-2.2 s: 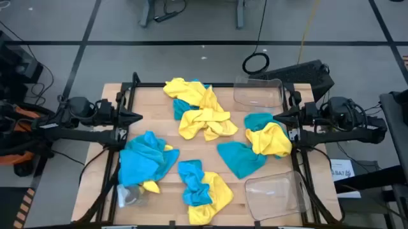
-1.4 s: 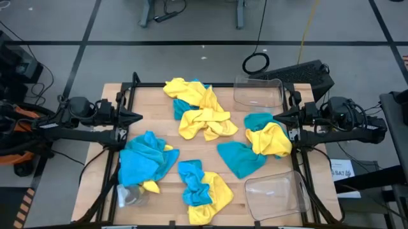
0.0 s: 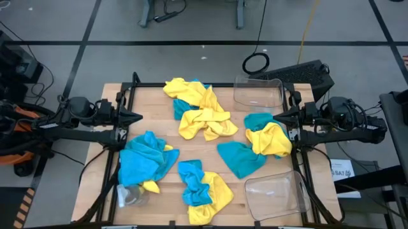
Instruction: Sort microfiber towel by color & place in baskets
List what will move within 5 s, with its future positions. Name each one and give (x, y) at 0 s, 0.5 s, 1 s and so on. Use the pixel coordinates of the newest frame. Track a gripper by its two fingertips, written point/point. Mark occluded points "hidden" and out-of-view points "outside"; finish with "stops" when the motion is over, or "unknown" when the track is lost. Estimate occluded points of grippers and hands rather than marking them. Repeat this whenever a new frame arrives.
robot's left gripper: (145, 117)/(145, 118) (145, 117)/(145, 118) (145, 117)/(145, 118) (145, 117)/(145, 118) (145, 117)/(145, 118) (145, 117)/(145, 118) (145, 117)/(145, 118) (145, 117)/(145, 118) (147, 115)/(147, 116) (168, 116)/(168, 117) (186, 129)/(186, 132)
robot's right gripper: (272, 118)/(272, 118) (272, 118)/(272, 118) (272, 118)/(272, 118) (272, 118)/(272, 118) (272, 118)/(272, 118) (273, 114)/(273, 114) (260, 116)/(260, 116) (244, 122)/(244, 122) (234, 129)/(234, 129) (237, 140)/(236, 137) (239, 150)/(237, 138)

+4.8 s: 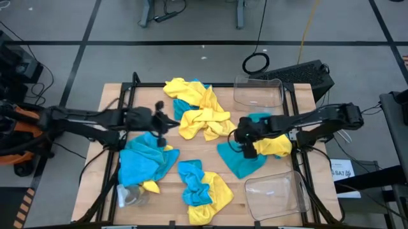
teal microfiber towel: (241, 158) (240, 158) (239, 158) (230, 154) stops
robot's left gripper: (181, 125)/(181, 126) (191, 131)/(191, 142) (192, 134)/(191, 148) (193, 134)/(192, 148) (192, 134)/(192, 148) (192, 134)/(192, 147) (192, 134)/(192, 147) (192, 134)/(192, 147) (191, 129)/(193, 142) (192, 123)/(195, 135) (192, 126)/(194, 130)
robot's right gripper: (238, 147)/(237, 137) (241, 156)/(238, 145) (239, 152)/(238, 147) (228, 147)/(228, 147) (229, 147)/(229, 147) (229, 147)/(229, 147) (228, 147)/(228, 147) (229, 148)/(229, 147) (230, 149)/(230, 146) (231, 149)/(228, 139) (232, 150)/(229, 138)

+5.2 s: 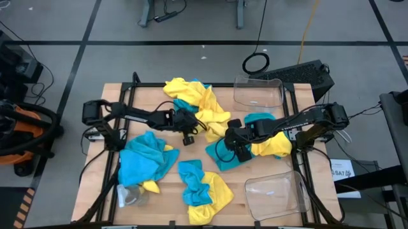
yellow microfiber towel: (207, 113) (209, 99) (210, 84) (214, 80) (229, 93) (240, 105) (241, 97) (241, 91) (245, 94) (250, 96) (251, 98)
robot's left gripper: (195, 128)/(195, 128) (195, 107)/(195, 107) (201, 82)/(201, 82) (206, 76)/(206, 76) (222, 89)/(222, 89) (237, 104)/(237, 104) (238, 102)/(238, 103) (226, 89)/(227, 99) (212, 103)/(211, 116) (208, 117)/(207, 130) (209, 129)/(207, 140)
robot's right gripper: (233, 148)/(229, 137) (234, 148)/(231, 137) (234, 143)/(233, 132) (232, 135)/(232, 123) (244, 113)/(249, 100) (242, 112)/(247, 98) (242, 103)/(242, 101) (254, 86)/(254, 86) (259, 81)/(259, 81) (257, 92)/(257, 92) (255, 101)/(255, 101)

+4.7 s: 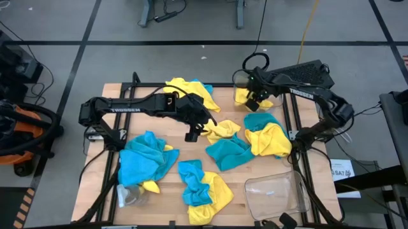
teal microfiber towel: (230, 153) (231, 153) (231, 153) (232, 153) (232, 150) (232, 147) (228, 142) (217, 134) (217, 132) (208, 125) (208, 128)
robot's left gripper: (209, 120)/(207, 132) (212, 139)/(209, 150) (219, 148)/(216, 159) (219, 148)/(217, 159) (218, 152)/(217, 153) (221, 147)/(221, 147) (217, 135)/(217, 135) (216, 124)/(216, 124) (218, 119)/(218, 119) (211, 112)/(211, 113) (209, 113)/(209, 113)
robot's right gripper: (255, 97)/(255, 97) (255, 102)/(256, 101) (254, 105)/(259, 98) (254, 103)/(260, 94) (255, 104)/(261, 94) (255, 114)/(259, 103) (255, 121)/(258, 109) (254, 128)/(255, 115) (246, 138)/(245, 124) (241, 138)/(241, 124) (221, 140)/(220, 126)

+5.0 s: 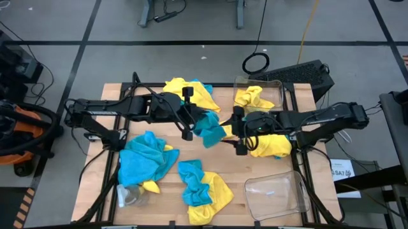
teal microfiber towel: (208, 128) (206, 128) (204, 127) (207, 124) (219, 120) (246, 124) (270, 141) (288, 162) (296, 174) (290, 184) (281, 189)
robot's left gripper: (209, 113)/(209, 113) (210, 117)/(210, 117) (209, 118)/(209, 118) (208, 117)/(208, 119) (198, 115)/(197, 131) (187, 122)/(185, 137) (189, 131)/(187, 147) (195, 138)/(193, 154) (195, 138)/(195, 154) (195, 138)/(196, 155) (197, 140)/(199, 157)
robot's right gripper: (221, 140)/(220, 126) (207, 133)/(209, 119) (205, 124)/(205, 122) (205, 123)/(205, 123) (221, 115)/(221, 115) (248, 119)/(248, 119) (269, 134)/(269, 134) (287, 158)/(287, 158) (294, 171)/(293, 171) (289, 183)/(289, 183) (280, 193)/(280, 193)

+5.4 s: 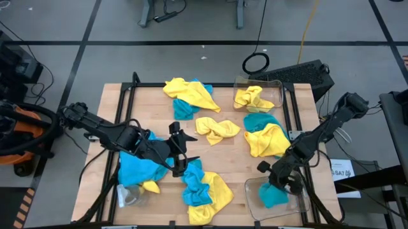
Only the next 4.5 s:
robot's left gripper: (198, 140)/(200, 157) (198, 140)/(200, 157) (198, 140)/(200, 157) (198, 140)/(200, 157) (198, 140)/(200, 157) (198, 140)/(200, 157) (198, 139)/(199, 156) (189, 129)/(192, 144) (190, 111)/(194, 125) (204, 112)/(207, 125)
robot's right gripper: (271, 192)/(271, 192) (271, 194)/(270, 193) (271, 195)/(267, 191) (277, 193)/(270, 186) (284, 187)/(276, 179) (282, 160)/(277, 150) (277, 128)/(278, 117) (278, 114)/(282, 103) (274, 119)/(278, 109) (271, 123)/(275, 113)

